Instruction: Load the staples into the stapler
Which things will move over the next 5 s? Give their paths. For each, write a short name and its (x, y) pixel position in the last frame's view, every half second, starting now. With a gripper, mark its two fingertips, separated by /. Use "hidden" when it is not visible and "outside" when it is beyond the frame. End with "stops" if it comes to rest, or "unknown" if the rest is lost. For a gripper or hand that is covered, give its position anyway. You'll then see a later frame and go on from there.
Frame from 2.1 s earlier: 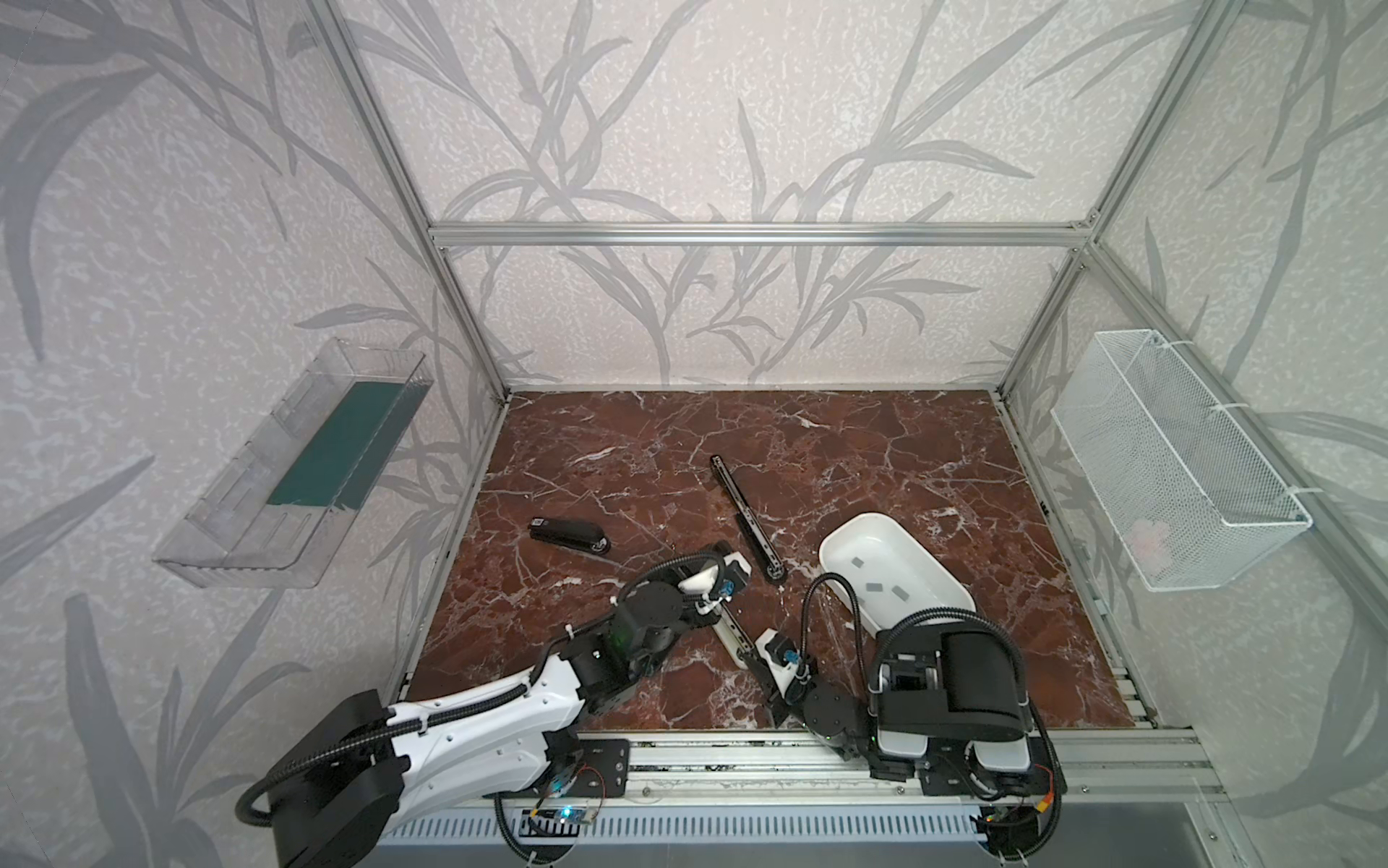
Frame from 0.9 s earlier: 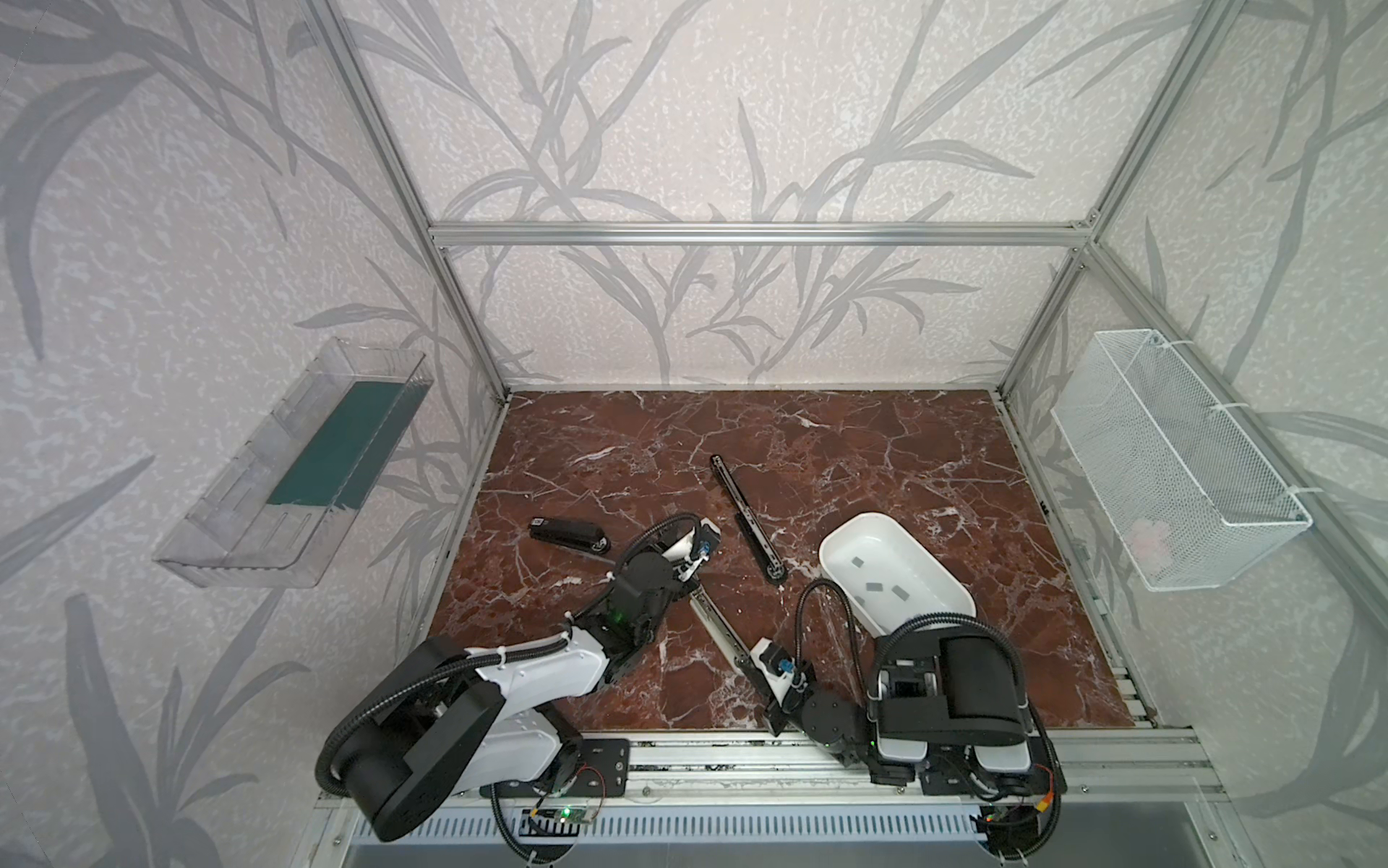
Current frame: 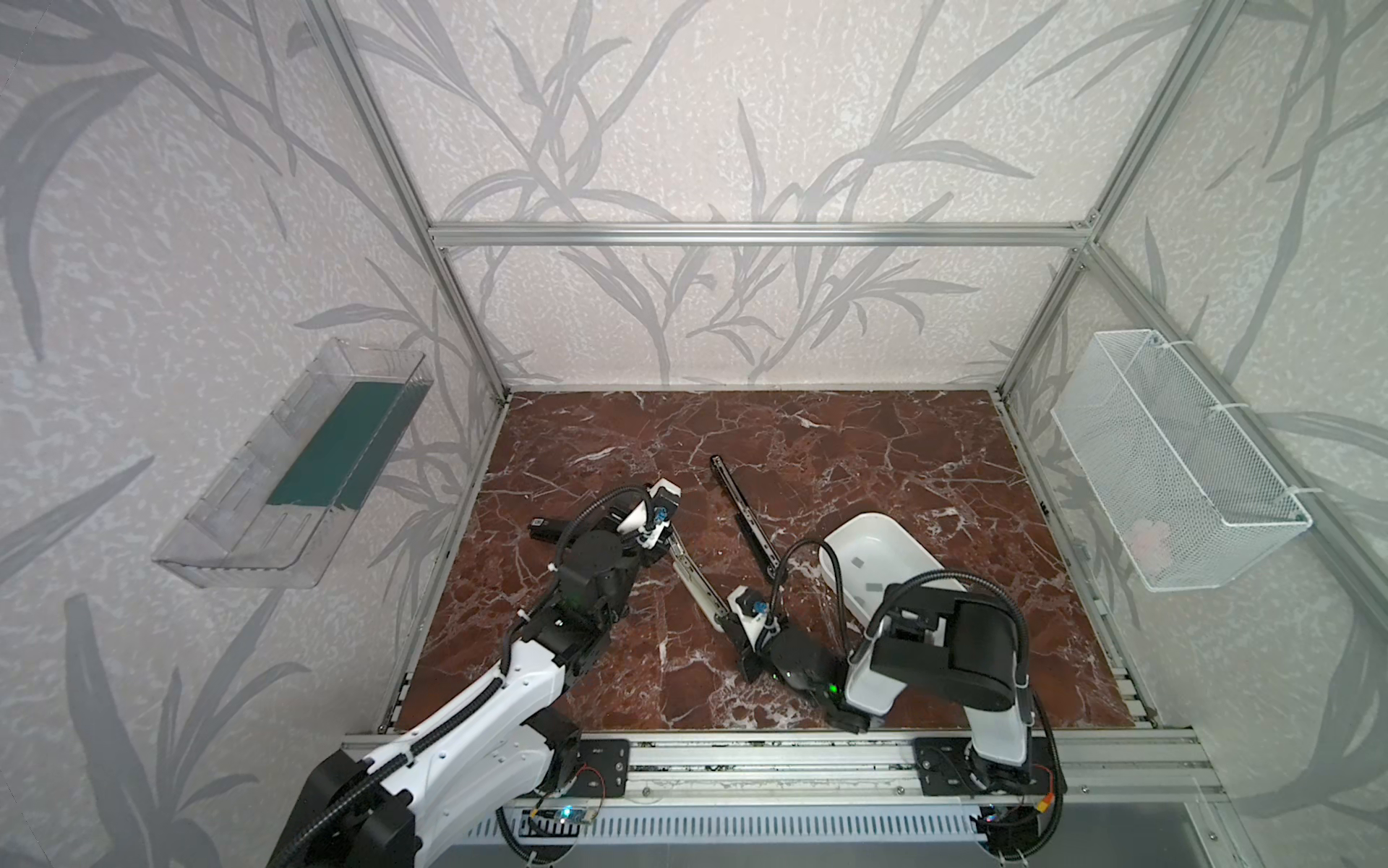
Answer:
beige stapler: (685, 566) (692, 510) stops
black stapler: (568, 534) (568, 534) (568, 534) (568, 534) (568, 534) (568, 534) (575, 540) (679, 618) (722, 625) (733, 634) (735, 636)
robot's left gripper: (639, 481)/(665, 497) (609, 506)/(633, 519) (574, 495)/(611, 501) (539, 500)/(584, 493) (522, 515)/(569, 498) (520, 515)/(566, 497) (523, 513)/(567, 497) (637, 516)/(661, 526) (709, 576)/(720, 599) (733, 598)/(739, 619) (735, 597)/(740, 616)
robot's right gripper: (723, 621)/(727, 616) (730, 564)/(735, 559) (718, 565)/(737, 542) (607, 566)/(625, 535) (568, 551)/(588, 525) (565, 547)/(583, 527) (581, 555)/(590, 545) (696, 632)/(702, 618) (745, 652)/(757, 631) (773, 667)/(785, 641) (758, 663)/(768, 642)

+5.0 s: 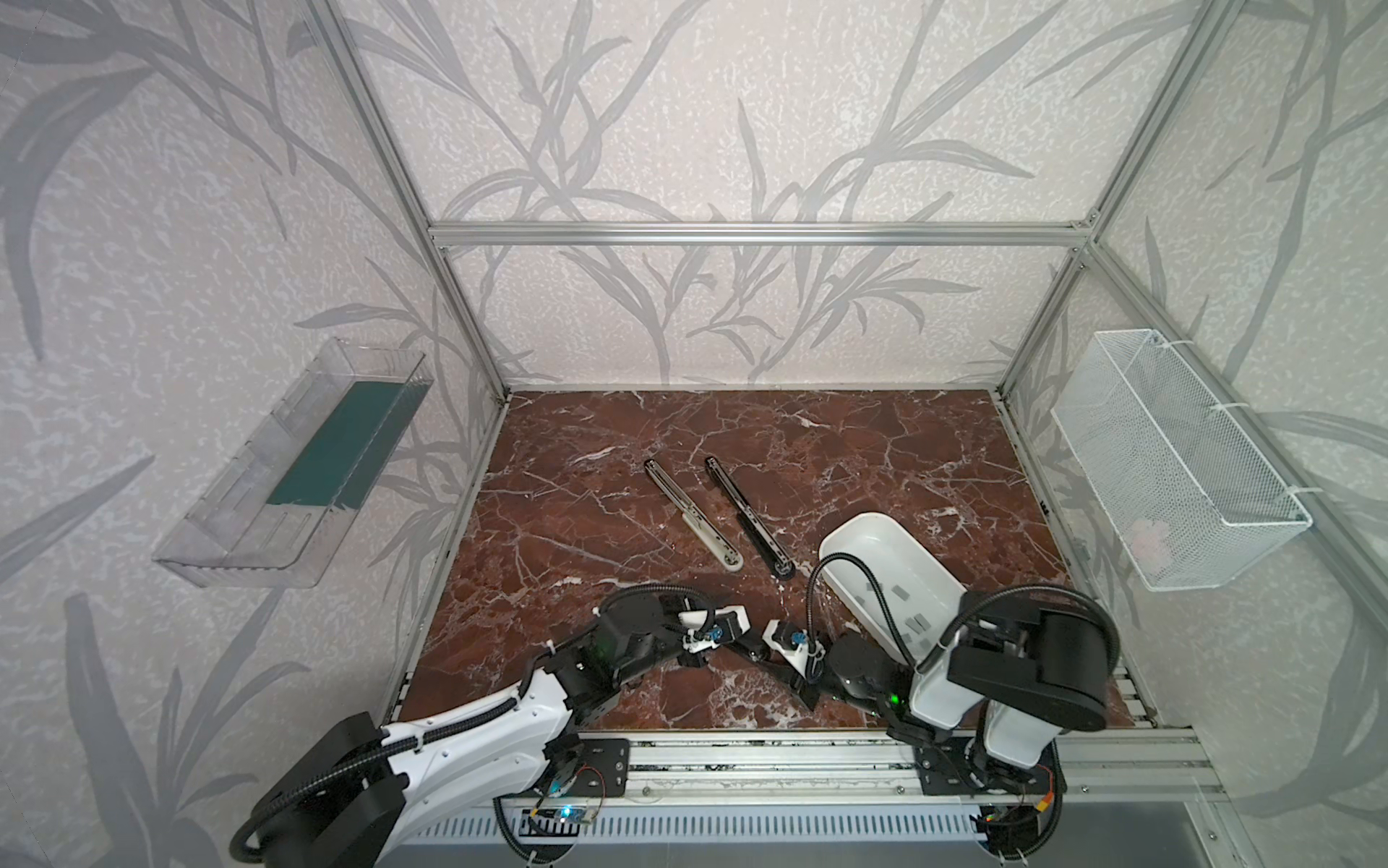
black stapler: (735, 636) (735, 636) (733, 634) (733, 634) (733, 634) (732, 632) (726, 629) (729, 618) (735, 605) (734, 603) (720, 608)
robot's left gripper: (735, 597)/(740, 616) (734, 597)/(739, 615) (735, 597)/(740, 614) (735, 598)/(739, 614) (735, 598)/(740, 614) (733, 603)/(737, 622) (740, 632)/(739, 655) (754, 619)/(755, 639) (756, 606)/(760, 625) (743, 585)/(751, 606) (723, 539)/(741, 557)
robot's right gripper: (758, 663)/(768, 642) (748, 657)/(758, 637) (740, 651)/(748, 633) (740, 651)/(749, 635) (741, 652)/(747, 641) (742, 650)/(746, 642) (745, 649)/(748, 641) (748, 643)/(752, 636) (754, 633)/(759, 627) (753, 623)/(758, 618) (742, 651)/(746, 644)

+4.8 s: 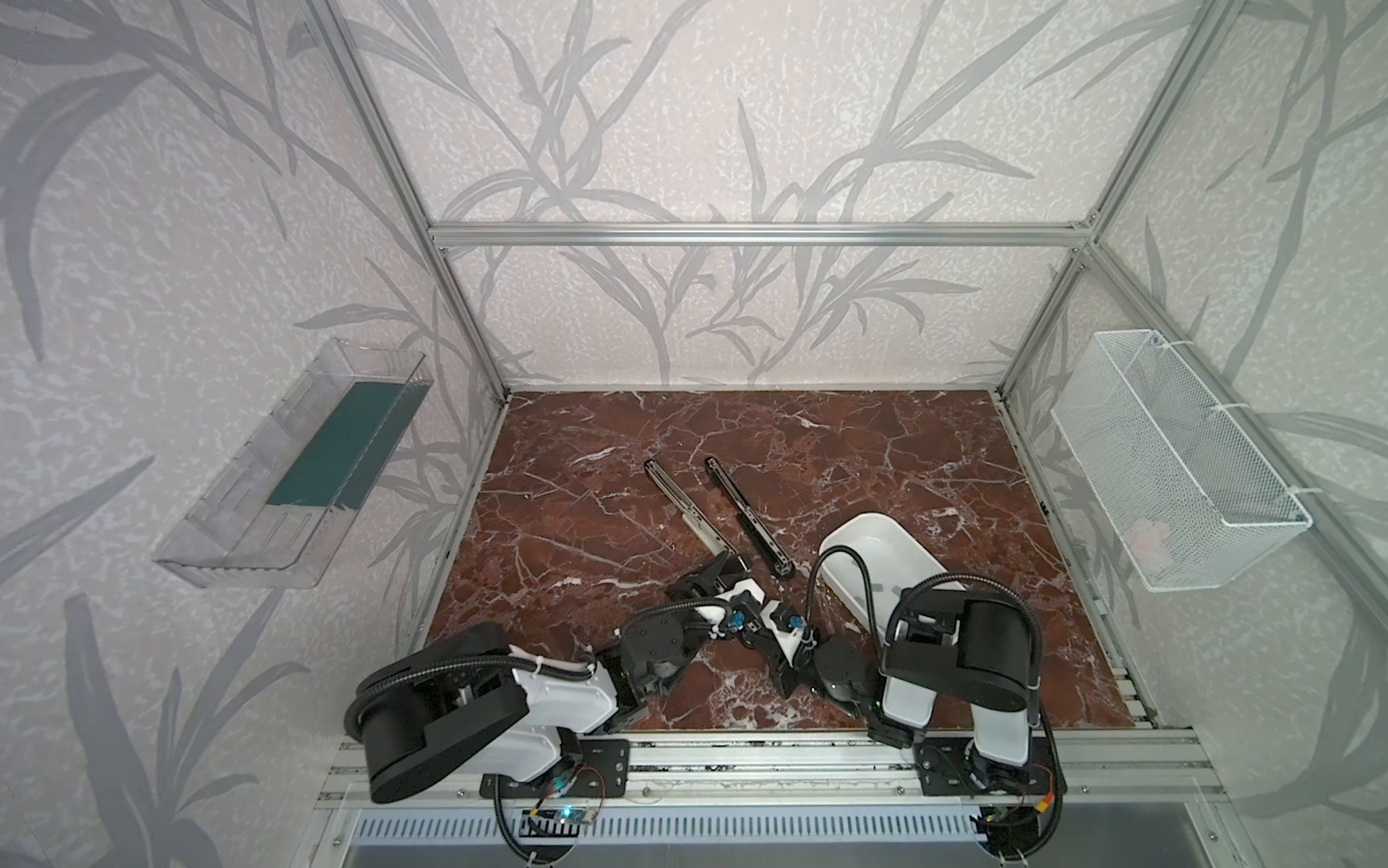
robot's left gripper: (728, 551)/(745, 570) (696, 522)/(714, 536) (738, 602)/(744, 624) (745, 636)/(744, 657) (747, 615)/(749, 639) (742, 623)/(742, 646) (750, 608)/(752, 630) stops

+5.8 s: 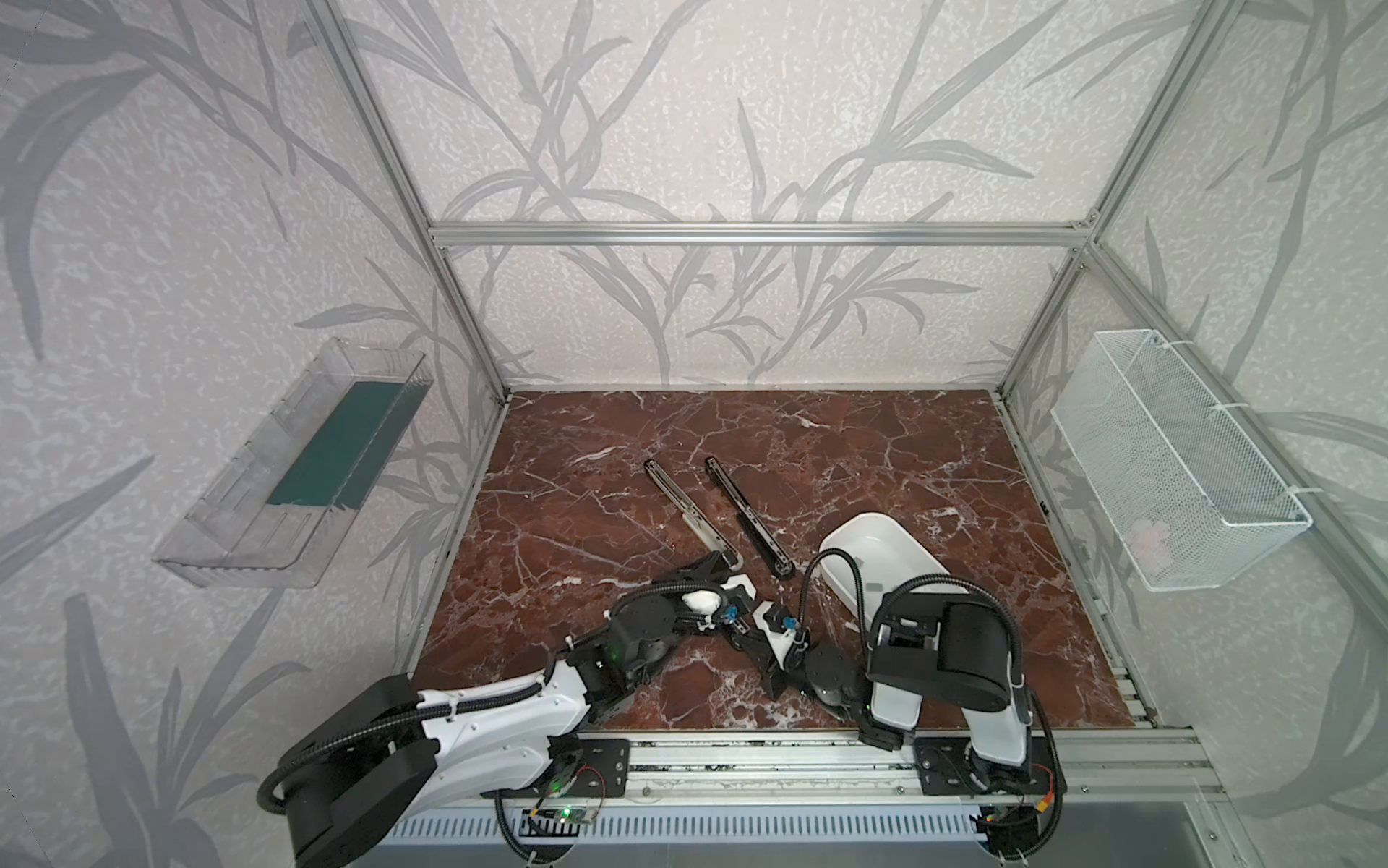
black stapler: (726, 608) (711, 601) (687, 597) (659, 597) (647, 561) (645, 550) stops
white tray of staples: (896, 586) (896, 586) (896, 586) (896, 586) (893, 587) (891, 588) (891, 588) (864, 604) (821, 625) (802, 616) (848, 589)
robot's left gripper: (718, 552)/(728, 568) (690, 531)/(702, 545) (671, 519)/(684, 532) (653, 505)/(672, 518) (641, 510)/(674, 530) (584, 503)/(648, 508) (567, 514)/(631, 516) (552, 517)/(619, 515) stops
robot's right gripper: (737, 642)/(742, 636) (734, 649)/(738, 643) (728, 664)/(732, 657) (699, 633)/(702, 627) (699, 586)/(708, 574) (725, 574)/(743, 554) (878, 578)/(899, 576) (860, 629)/(870, 628) (785, 582)/(794, 581) (831, 571)/(844, 571) (867, 528)/(883, 528)

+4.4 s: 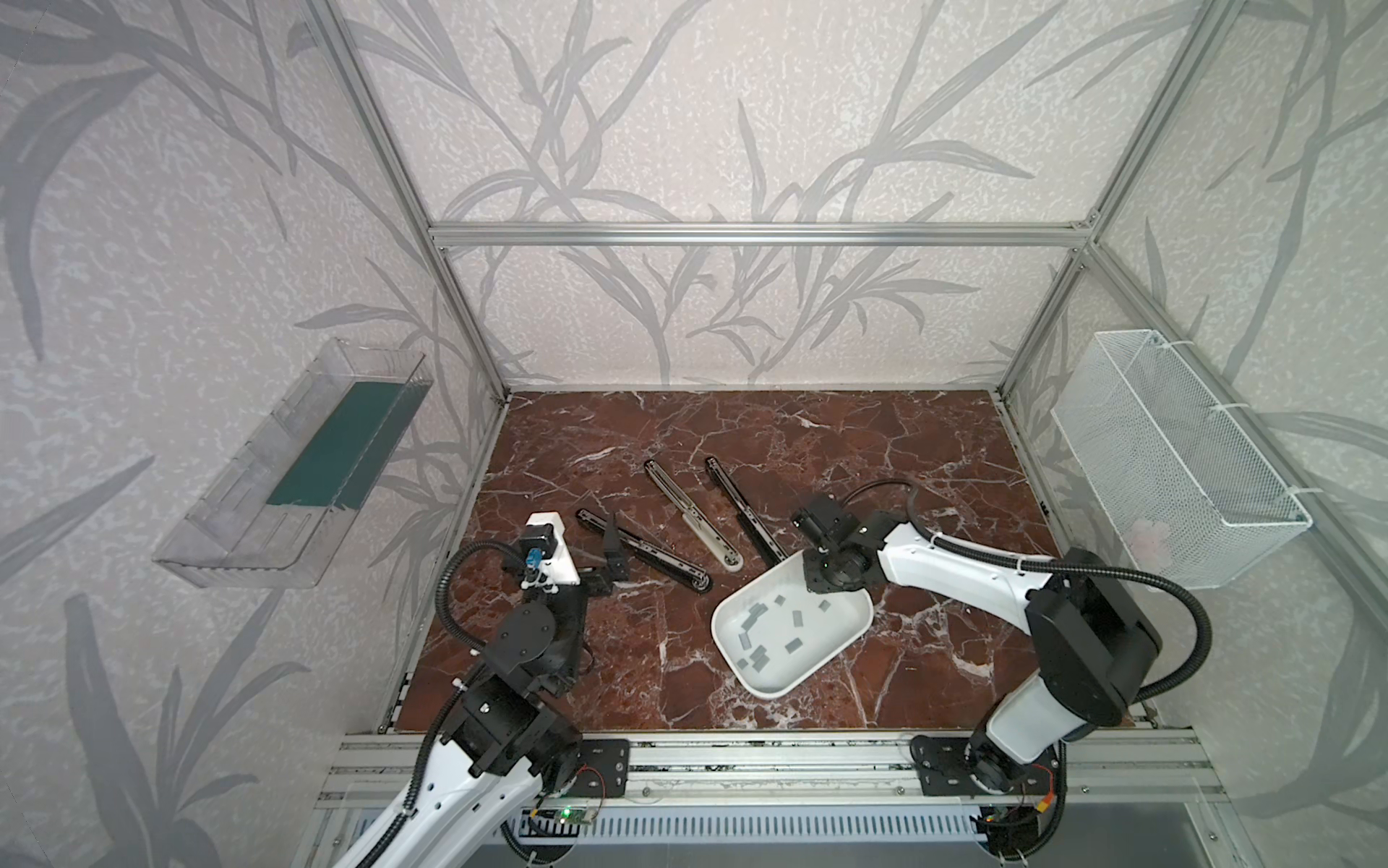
white tray of staples: (792, 623) (846, 590) (855, 583) (863, 575) stops
robot's left gripper: (547, 516)/(613, 513) (552, 513)/(618, 510) (561, 510)/(627, 508) (563, 507)/(626, 504) (563, 508)/(625, 504) (565, 509)/(627, 506) (562, 525)/(618, 507) (566, 559)/(613, 531) (571, 563)/(614, 535) stops
robot's right gripper: (817, 576)/(830, 575) (860, 535)/(877, 535) (849, 518)/(869, 518) (848, 572)/(865, 572) (852, 574)/(863, 574) (853, 573)/(859, 573) (808, 525)/(813, 523) (712, 552)/(715, 548) (685, 561)/(688, 557) stops

